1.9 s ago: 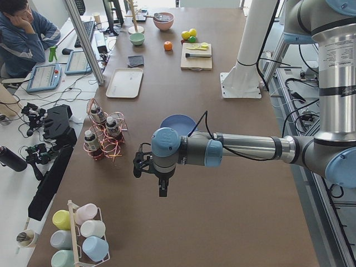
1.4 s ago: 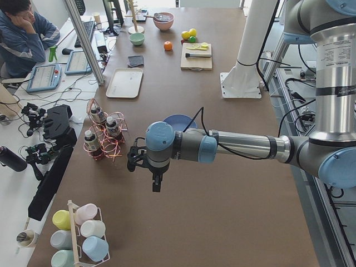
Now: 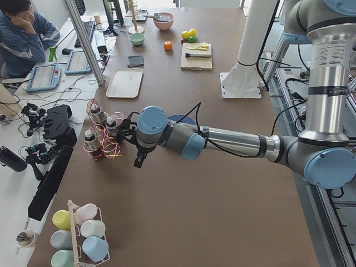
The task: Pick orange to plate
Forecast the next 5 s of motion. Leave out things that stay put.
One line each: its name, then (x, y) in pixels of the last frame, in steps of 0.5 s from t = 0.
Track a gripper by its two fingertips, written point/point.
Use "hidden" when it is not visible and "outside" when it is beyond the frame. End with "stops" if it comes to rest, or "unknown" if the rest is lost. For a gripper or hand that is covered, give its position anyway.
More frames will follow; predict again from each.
blue plate: (179, 127) (179, 127) (179, 127) (179, 127) (179, 127) (177, 117) (175, 107) (173, 98) (171, 91) (170, 83) (170, 83)
robot's left gripper: (140, 162)/(148, 143) (148, 151)/(153, 135) (161, 149)/(163, 135) (168, 153)/(170, 140) (170, 148)/(171, 143) (171, 145)/(172, 144) (172, 131)/(172, 130) (165, 101)/(165, 100) (169, 94)/(169, 93) (170, 95)/(169, 94) (166, 99)/(166, 89)
robot's right gripper: (175, 7)/(174, 2) (170, 15)/(171, 11) (170, 23)/(171, 19) stops

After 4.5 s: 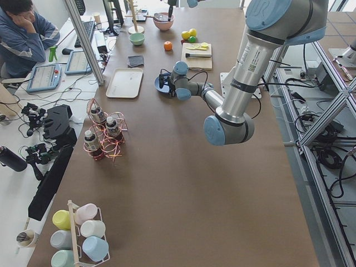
robot's left gripper: (170, 95)/(170, 94) (166, 99)/(166, 89) (155, 118)/(158, 105) (142, 153)/(150, 137) (147, 178)/(156, 160) (153, 186)/(162, 168) stops
robot's right gripper: (170, 24)/(171, 20) (169, 25)/(170, 20) (165, 28)/(166, 23) (163, 35)/(164, 30) (164, 39)/(164, 34) (166, 44)/(166, 38) (167, 48)/(167, 42) (168, 51)/(169, 45) (169, 52)/(169, 46) (169, 52)/(169, 47) (166, 53)/(167, 49)

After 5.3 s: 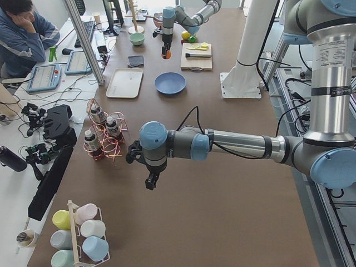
orange: (166, 55) (171, 70) (174, 80) (172, 82) stops
robot's left gripper: (154, 186)/(162, 167) (155, 187)/(164, 168) (156, 187)/(165, 169) (157, 188)/(165, 169) (158, 189)/(166, 170) (162, 193)/(170, 174) (167, 197)/(173, 177) stops
robot's right gripper: (166, 61)/(169, 57) (170, 78)/(174, 73) (174, 87)/(178, 81) (171, 88)/(175, 82) (170, 88)/(174, 81) (158, 71)/(162, 63) (157, 37)/(158, 30) (168, 14)/(166, 9) (180, 6)/(178, 1) (183, 6)/(181, 1) (183, 6)/(182, 1)

